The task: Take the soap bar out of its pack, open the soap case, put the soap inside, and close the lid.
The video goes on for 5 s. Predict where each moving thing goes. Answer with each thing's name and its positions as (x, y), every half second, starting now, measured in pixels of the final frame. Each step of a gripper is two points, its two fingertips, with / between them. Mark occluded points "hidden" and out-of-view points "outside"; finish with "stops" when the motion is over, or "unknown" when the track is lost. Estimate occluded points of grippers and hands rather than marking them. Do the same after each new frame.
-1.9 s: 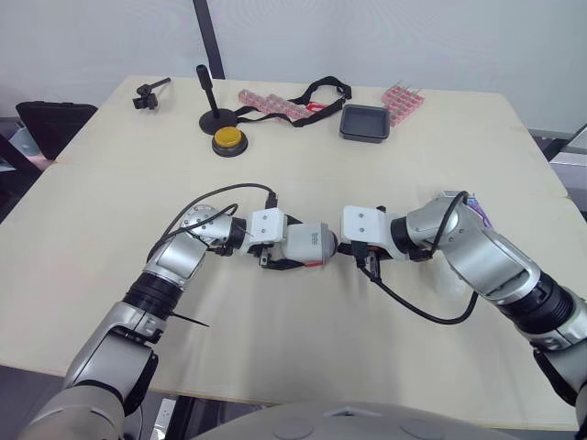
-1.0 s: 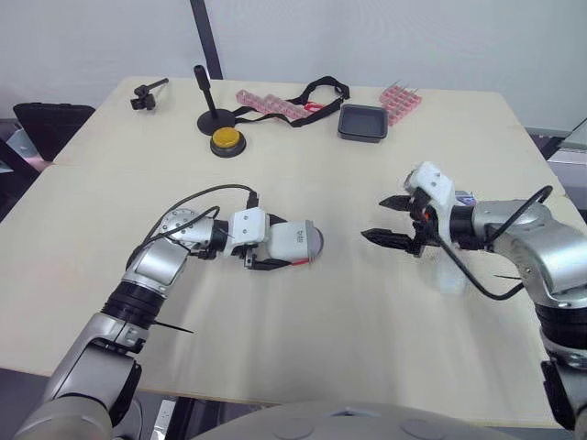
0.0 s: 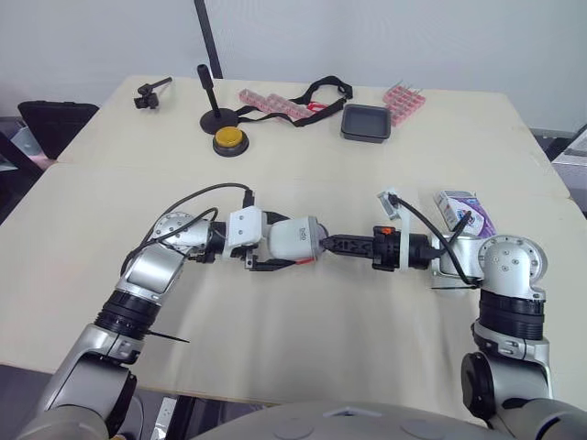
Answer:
white soap case body with red tab: (294, 240) (299, 241) (301, 242) (300, 241) (299, 241) (312, 236) (342, 235) (344, 239) stops
purple soap bar: (305, 239) (311, 240) (314, 241) (313, 240) (312, 240) (326, 234) (353, 229) (350, 235) stops
left gripper: (295, 221)/(297, 262) (298, 222)/(301, 264) (301, 223)/(304, 265) (299, 222)/(302, 264) (294, 222)/(298, 269) (282, 224)/(283, 267) (298, 203)/(304, 245) (327, 208)/(334, 251) (341, 212)/(347, 256) (343, 220)/(348, 254) (343, 225)/(348, 252)
right gripper: (326, 241)/(318, 242) (311, 246)/(302, 248) (307, 246)/(297, 248) (306, 245)/(297, 248) (307, 245)/(298, 248) (320, 238)/(312, 242) (355, 224)/(344, 253) (346, 228)/(338, 252) (340, 229)/(334, 252) stops

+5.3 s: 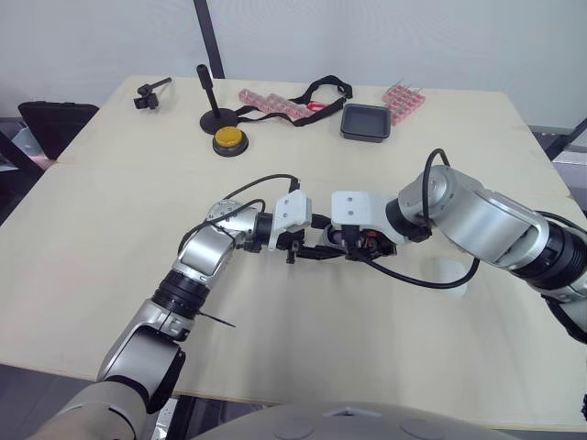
white soap case body with red tab: (343, 241) (339, 241) (341, 240) (342, 238) (342, 236) (339, 235) (315, 225) (322, 245) stops
purple soap bar: (349, 237) (347, 236) (347, 235) (347, 234) (345, 233) (342, 231) (316, 219) (322, 240) (325, 245) stops
white soap case lid: (450, 276) (450, 276) (450, 276) (450, 276) (450, 276) (450, 276) (450, 276) (453, 279) (455, 281) (456, 283) (471, 309)
left gripper: (343, 225)/(348, 252) (341, 216)/(346, 259) (340, 218)/(345, 255) (340, 220)/(344, 251) (339, 221)/(343, 248) (338, 221)/(342, 246) (312, 210)/(321, 235) (318, 228)/(327, 257) (321, 234)/(329, 263) stops
right gripper: (339, 228)/(333, 252) (338, 227)/(331, 252) (338, 226)/(331, 251) (338, 225)/(332, 250) (341, 222)/(335, 252) (346, 216)/(340, 257) (391, 207)/(384, 248) (445, 234)/(438, 276) (449, 246)/(442, 282) (441, 253)/(432, 278) (442, 261)/(437, 274)

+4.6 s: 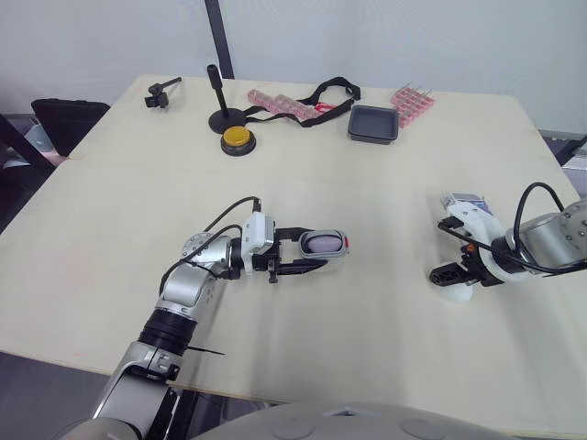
white soap case body with red tab: (323, 249) (325, 248) (326, 249) (328, 251) (328, 252) (330, 252) (328, 249) (332, 244) (351, 234) (362, 236) (369, 237)
purple soap bar: (324, 245) (325, 244) (327, 246) (329, 247) (329, 247) (330, 247) (329, 245) (333, 241) (352, 231) (363, 233) (370, 235)
white soap case lid: (457, 283) (474, 315) (478, 318) (476, 317) (474, 316) (471, 317) (468, 315) (420, 241) (393, 221) (381, 221) (373, 222)
left gripper: (320, 234)/(328, 262) (321, 232)/(329, 261) (322, 234)/(330, 263) (325, 234)/(332, 264) (325, 235)/(332, 264) (327, 235)/(334, 264) (325, 232)/(332, 261) (329, 227)/(336, 256) (347, 219)/(355, 248) (357, 220)/(365, 248) (364, 221)/(372, 248)
right gripper: (439, 254)/(430, 278) (443, 262)/(438, 273) (460, 243)/(451, 263) (462, 270)/(450, 293) (463, 282)/(446, 317) (464, 290)/(450, 329) (460, 295)/(449, 313) (417, 228)/(406, 249) (394, 211)/(382, 237) (381, 213)/(373, 237) (372, 215)/(367, 238)

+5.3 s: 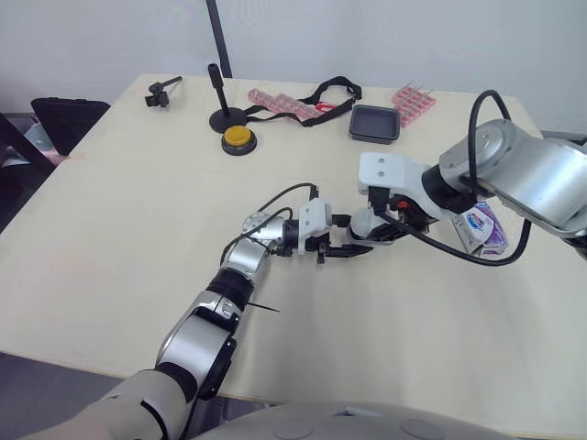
right gripper: (371, 217)/(365, 239) (369, 221)/(364, 243) (372, 220)/(367, 243) (370, 221)/(365, 244) (371, 223)/(366, 246) (370, 223)/(366, 246) (370, 221)/(366, 253) (379, 217)/(375, 262) (400, 215)/(397, 258) (413, 208)/(410, 244) (391, 192)/(390, 206)

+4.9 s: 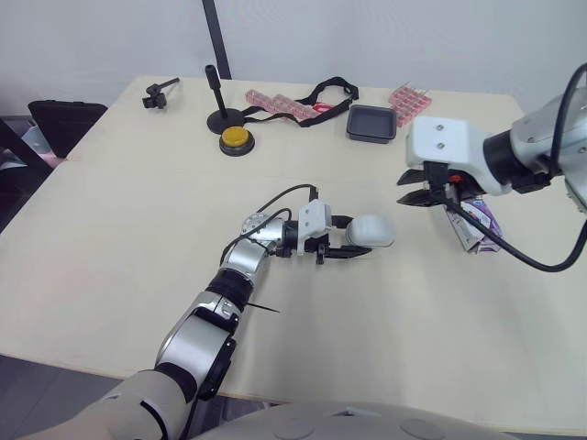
right gripper: (397, 184)/(396, 202) (372, 216)/(371, 220) (368, 216)/(367, 220) (366, 216)/(365, 220) (361, 216)/(360, 219) (359, 199)/(358, 203) (368, 207)/(367, 211) (380, 223)/(379, 226) (375, 221)/(374, 225) (367, 223)/(366, 226) (356, 231)/(355, 234)

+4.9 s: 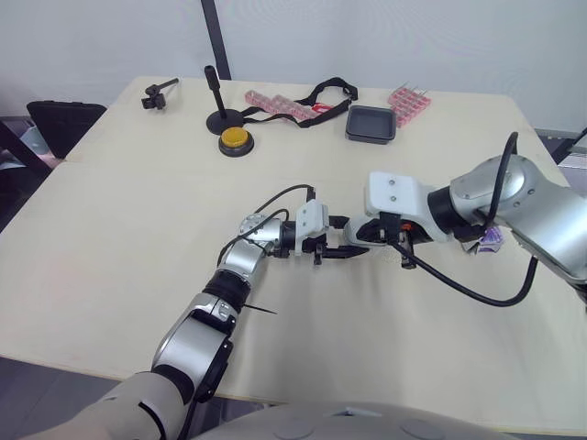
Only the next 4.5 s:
white soap case body with red tab: (367, 238) (369, 239) (367, 239) (366, 239) (364, 238) (365, 238) (365, 238) (351, 244) (338, 250) (329, 254)
white soap case lid: (367, 230) (369, 231) (367, 231) (366, 230) (364, 230) (365, 230) (365, 230) (351, 227) (338, 223) (329, 221)
left gripper: (361, 222)/(370, 249) (363, 223)/(371, 250) (362, 222)/(370, 250) (360, 222)/(368, 250) (359, 222)/(367, 249) (359, 222)/(367, 249) (360, 222)/(367, 249) (349, 226)/(356, 247) (339, 231)/(344, 244) (333, 234)/(338, 243)
right gripper: (357, 234)/(356, 237) (351, 218)/(350, 222) (361, 219)/(360, 223) (371, 220)/(371, 224) (382, 221)/(381, 225) (367, 228)/(366, 231) (353, 235)/(352, 238) (376, 229)/(370, 248) (399, 223)/(388, 257) (413, 220)/(399, 262)

